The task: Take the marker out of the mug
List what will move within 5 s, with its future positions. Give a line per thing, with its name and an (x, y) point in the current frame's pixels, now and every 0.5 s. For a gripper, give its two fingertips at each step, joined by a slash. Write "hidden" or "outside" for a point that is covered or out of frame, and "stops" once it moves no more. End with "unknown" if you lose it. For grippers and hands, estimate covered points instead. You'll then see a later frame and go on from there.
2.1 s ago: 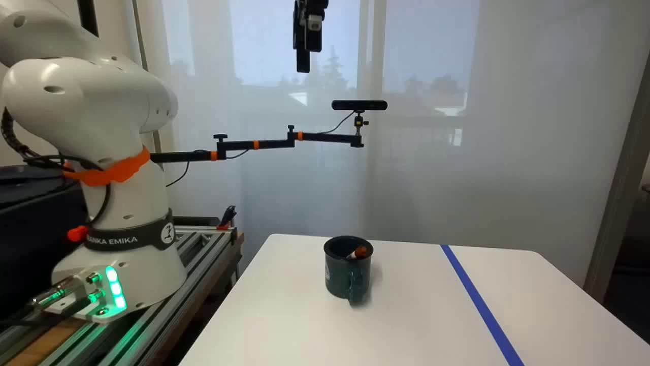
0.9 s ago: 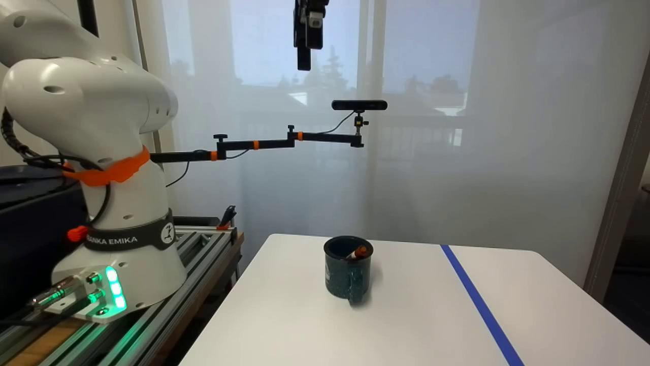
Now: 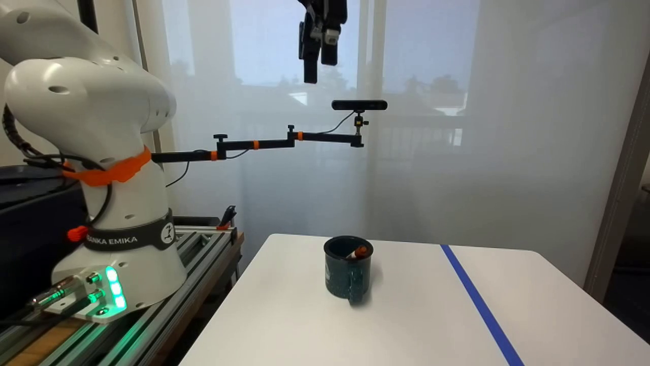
gripper: (330, 65)/(311, 83) (365, 126)/(333, 131) (362, 159)/(331, 158) (347, 183)/(330, 178) (335, 194)/(326, 184) (349, 193)/(346, 184) (350, 217)/(357, 203) (347, 234)/(360, 218) (351, 238)/(368, 222) (355, 242)/(370, 230) (354, 243)/(365, 235)

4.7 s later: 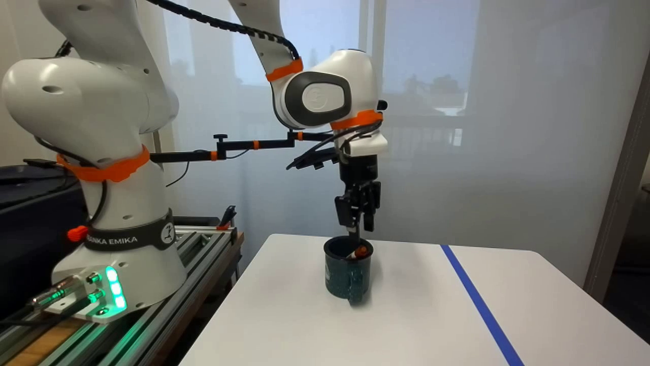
brown and white marker: (350, 265) (350, 265) (350, 266) (349, 267) (349, 266) (350, 248) (351, 225) (355, 219) (359, 216) (357, 273) (358, 314)
gripper: (355, 242)/(369, 231) (353, 245)/(364, 237) (347, 255)/(360, 246) (343, 264)/(356, 256) (344, 266)/(349, 263) (350, 255)/(354, 252) (349, 231)/(354, 229) (345, 194)/(353, 193) (352, 213)/(361, 211) (350, 279)/(358, 275) (350, 320)/(357, 315)

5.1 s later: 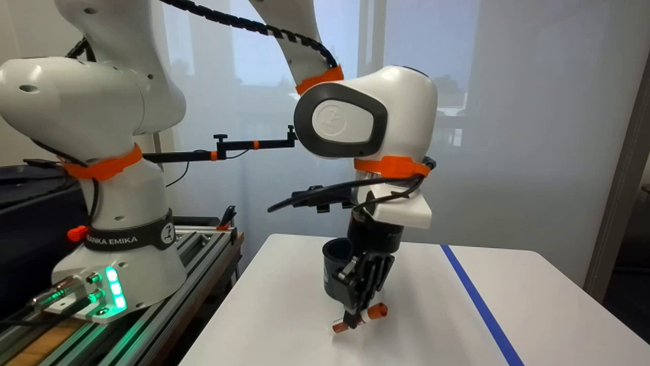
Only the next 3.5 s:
brown and white marker: (359, 319) (360, 337) (362, 355) (363, 359) stops
gripper: (351, 325)/(357, 319) (359, 349)/(365, 343) (364, 360)/(375, 347) (370, 342)/(390, 317) (376, 285)/(398, 266) (340, 227)/(360, 216) (328, 196)/(343, 189) (327, 196)/(342, 190)

